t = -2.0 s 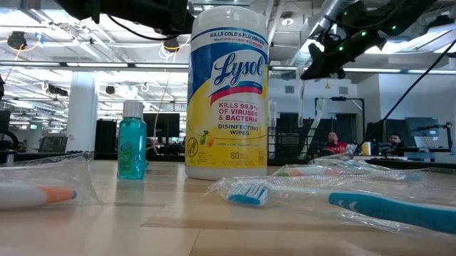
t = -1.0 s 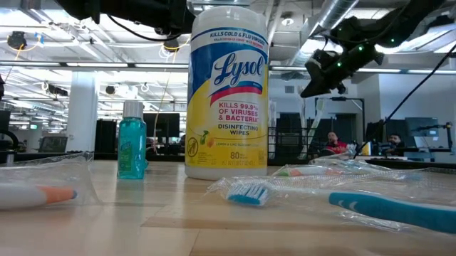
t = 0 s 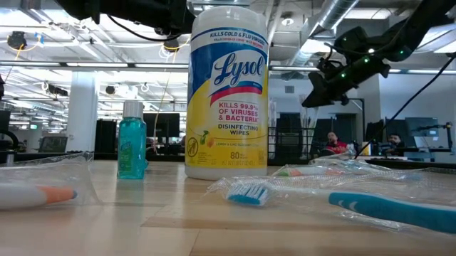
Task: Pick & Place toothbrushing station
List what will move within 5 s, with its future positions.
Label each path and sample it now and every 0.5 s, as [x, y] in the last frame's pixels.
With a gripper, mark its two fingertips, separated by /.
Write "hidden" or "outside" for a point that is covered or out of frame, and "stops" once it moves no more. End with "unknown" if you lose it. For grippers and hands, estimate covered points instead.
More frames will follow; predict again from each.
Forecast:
blue wrapped toothbrush: [349, 166] [349, 166] [349, 166] [349, 166] [349, 166] [349, 166] [349, 166] [348, 166] [344, 166] [326, 146] [298, 114]
robot's right gripper: [302, 105]/[304, 106] [301, 102]/[305, 104] [302, 80]/[307, 83] [304, 83]/[306, 87] [329, 99]/[331, 105] [364, 119]/[366, 127] [387, 159]/[393, 163] [381, 177]/[387, 179] [383, 179]/[383, 179] [349, 159]/[350, 159] [311, 125]/[311, 125]

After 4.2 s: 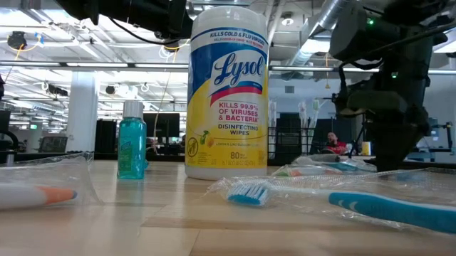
blue wrapped toothbrush: [342, 165] [315, 133] [287, 101] [265, 75] hidden hidden hidden hidden hidden hidden [259, 45]
robot's left gripper: [206, 33]/[207, 33] [206, 33]/[207, 33] [207, 31]/[209, 30] [213, 23]/[213, 21] [214, 13]/[215, 5] [216, 11]/[217, 1] [224, 13]/[224, 3] [232, 15]/[232, 7] [232, 10]/[232, 9] [232, 22]/[232, 21] [232, 26]/[232, 25]
robot's right gripper: [378, 177]/[378, 177] [333, 146]/[334, 146] [295, 109]/[295, 109] [261, 71]/[261, 71] [246, 54]/[247, 54] [240, 44]/[241, 44] [231, 25]/[231, 25] [230, 25]/[230, 25] [229, 26]/[232, 28] [231, 23]/[234, 26] [223, 4]/[226, 8]

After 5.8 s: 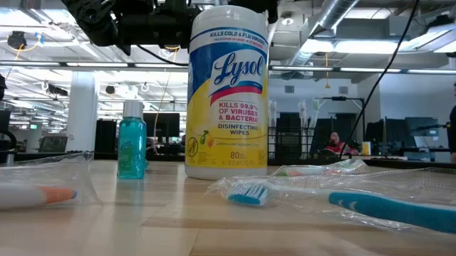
blue wrapped toothbrush: [254, 46] [253, 44] [252, 43] [252, 42] [252, 35] [252, 35] [253, 35] [256, 34] [260, 43] [267, 59] [273, 74]
robot's left gripper: [232, 28]/[232, 27] [232, 29]/[232, 28] [232, 30]/[232, 30] [232, 31]/[232, 31] [232, 35]/[232, 34] [232, 36]/[232, 35] [232, 38]/[232, 35] [227, 32]/[228, 26] [220, 33]/[220, 26] stops
robot's right gripper: outside/[227, 5] outside/[222, 1] outside outside outside/[202, 4] [199, 2]/[203, 9] [202, 1]/[202, 1] [206, 4]/[206, 4] [214, 22]/[214, 22] [241, 40]/[241, 40] [259, 59]/[259, 59]

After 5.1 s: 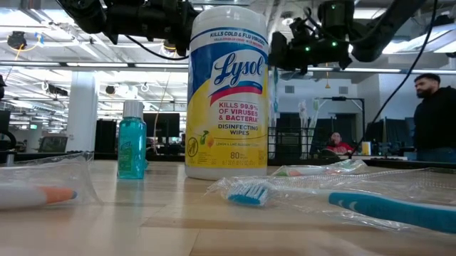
blue wrapped toothbrush: [274, 77] [273, 98] [272, 111] [272, 122] [272, 125] [272, 126] [272, 128] stops
robot's right gripper: [262, 61]/[262, 61] [261, 79]/[261, 79] [260, 91]/[260, 91] [258, 97]/[258, 97] [255, 100]/[258, 102] [251, 95]/[258, 100] [256, 106]/[263, 110] [257, 92]/[263, 96] [262, 70]/[268, 74] [280, 82]/[282, 85] [324, 114]/[319, 116]

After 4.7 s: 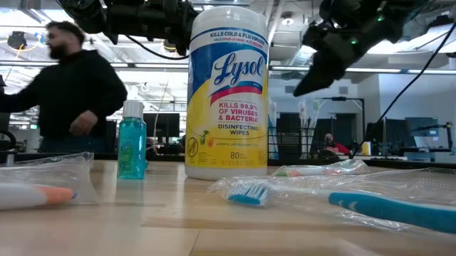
orange wrapped toothbrush: [319, 171] [319, 171] [319, 171] [320, 171] [319, 171] [316, 171] [313, 166] [309, 141] [305, 115] [291, 70] [273, 33]
robot's left gripper: [220, 32]/[220, 26] [220, 32]/[220, 26] [220, 32]/[220, 26] [220, 32]/[220, 26] [220, 32]/[220, 26] [220, 32]/[220, 26] [220, 34]/[220, 28] [220, 34]/[220, 28] [220, 34]/[220, 27] [220, 32]/[221, 23] [220, 27]/[219, 14]
robot's right gripper: [294, 92]/[294, 95] [340, 130]/[332, 131] [355, 162]/[345, 160] [357, 174]/[347, 171] [338, 161]/[329, 158] [341, 165]/[331, 161] [344, 184]/[335, 180] [347, 161]/[347, 161] [335, 114]/[335, 114] [316, 62]/[316, 62] [298, 23]/[298, 23]

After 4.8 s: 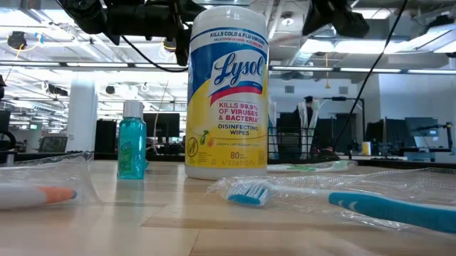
orange wrapped toothbrush: [281, 39] [263, 23] [246, 10] [235, 9] [233, 5] [228, 3] [221, 2] hidden hidden hidden hidden
robot's left gripper: [220, 29]/[220, 17] [219, 25]/[218, 12] [219, 17]/[217, 2] [219, 11]/outside [219, 8]/outside [219, 13]/outside [217, 11]/[215, 3] [217, 12]/[216, 10] [217, 13]/[217, 11] [218, 8]/[218, 7] outside
robot's right gripper: [304, 34]/[304, 34] [284, 13]/[284, 13] [266, 6]/[266, 6] [254, 3]/[254, 3] outside outside outside outside outside outside outside

